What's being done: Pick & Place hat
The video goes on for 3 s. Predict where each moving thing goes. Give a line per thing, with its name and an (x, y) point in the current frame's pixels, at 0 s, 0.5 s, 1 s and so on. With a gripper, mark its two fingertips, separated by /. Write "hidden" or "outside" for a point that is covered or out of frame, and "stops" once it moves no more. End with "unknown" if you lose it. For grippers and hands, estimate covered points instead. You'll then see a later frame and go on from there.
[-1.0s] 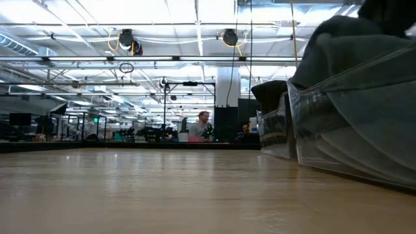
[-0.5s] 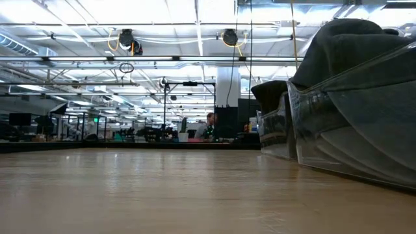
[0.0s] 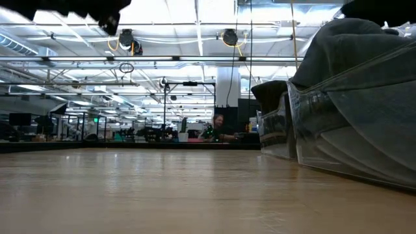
robot's left gripper: outside (114, 22)/(108, 16) (108, 44)/(102, 39) (112, 60)/(107, 55) (112, 74)/(109, 70) (112, 80)/(109, 77) (112, 87)/(110, 84)
robot's right gripper: (342, 15)/(341, 15) (322, 37)/(322, 37) (316, 45)/(316, 45) (321, 54)/(321, 54) (320, 59)/(320, 59) (319, 65)/(319, 65) (319, 65)/(319, 65)

